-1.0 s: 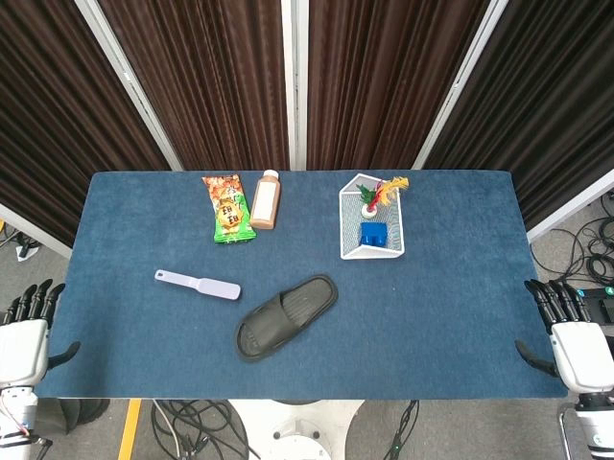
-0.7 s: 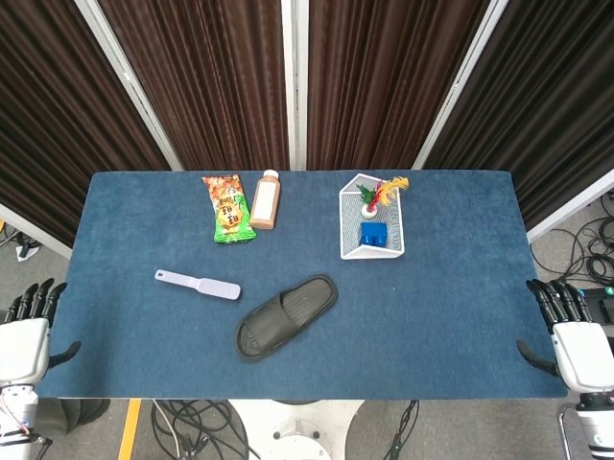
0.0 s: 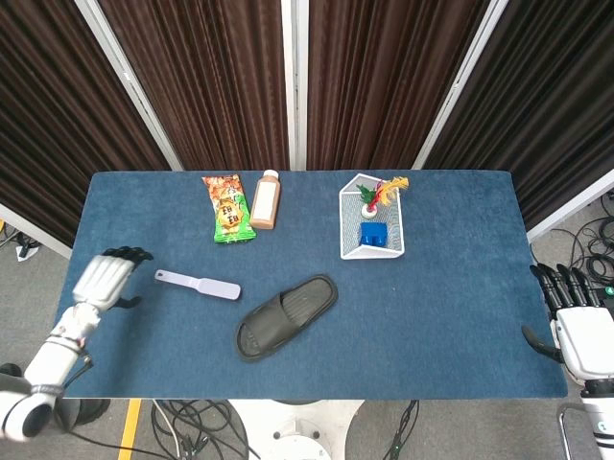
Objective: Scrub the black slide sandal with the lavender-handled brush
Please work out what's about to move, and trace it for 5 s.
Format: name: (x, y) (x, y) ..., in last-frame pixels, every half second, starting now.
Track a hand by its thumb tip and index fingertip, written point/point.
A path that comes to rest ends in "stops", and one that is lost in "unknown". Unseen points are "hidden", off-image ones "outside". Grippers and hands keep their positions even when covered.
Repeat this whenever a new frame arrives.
lavender-handled brush: (200, 285) (200, 285) (200, 285) (200, 285) (201, 288) (201, 287) (205, 284) (209, 269) (228, 309) (240, 325) (242, 333)
left robot hand: (139, 300)/(153, 257) (164, 293)/(180, 262) (169, 301)/(182, 272) (174, 306)/(186, 276) (177, 309)/(189, 282) (177, 302)/(187, 282) (184, 294)/(193, 279) (191, 284)/(199, 267) (205, 314)/(219, 298) (218, 328)/(229, 310) (221, 336)/(233, 320)
right robot hand: (523, 328)/(531, 266) (529, 326)/(538, 265) (530, 328)/(539, 267) (533, 330)/(544, 269) (534, 331)/(546, 270) (532, 330)/(545, 269) (523, 330)/(532, 271) (478, 324)/(469, 264) (389, 322)/(352, 273) (341, 316)/(300, 279) (328, 312)/(296, 281)

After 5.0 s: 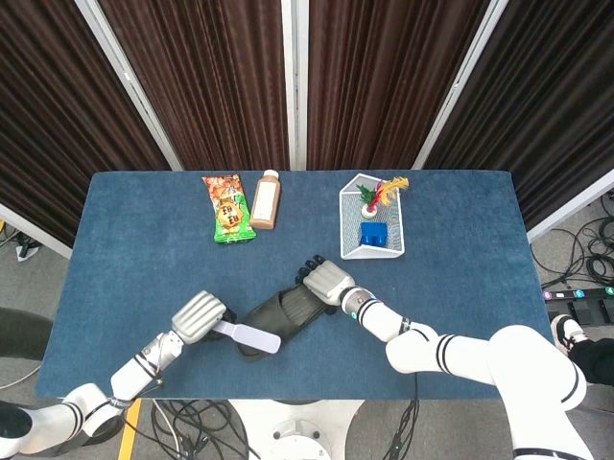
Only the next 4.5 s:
lavender-handled brush: (242, 333) (236, 327) (234, 307) (238, 321) (233, 303) (237, 313) (227, 294) (211, 288) stops
left robot hand: (221, 336)/(233, 320) (217, 321)/(229, 305) (213, 302)/(225, 287) (217, 314)/(228, 297) (210, 295)/(221, 279) (213, 304)/(224, 287) (203, 288)/(212, 272) (185, 284)/(192, 265) (181, 291)/(184, 255) (161, 298)/(166, 241)
right robot hand: (328, 312)/(296, 281) (326, 312)/(295, 281) (324, 313)/(294, 280) (320, 311)/(290, 279) (320, 312)/(290, 281) (320, 312)/(290, 280) (323, 314)/(291, 280) (332, 314)/(296, 274) (368, 298)/(337, 251) (430, 296)/(407, 240)

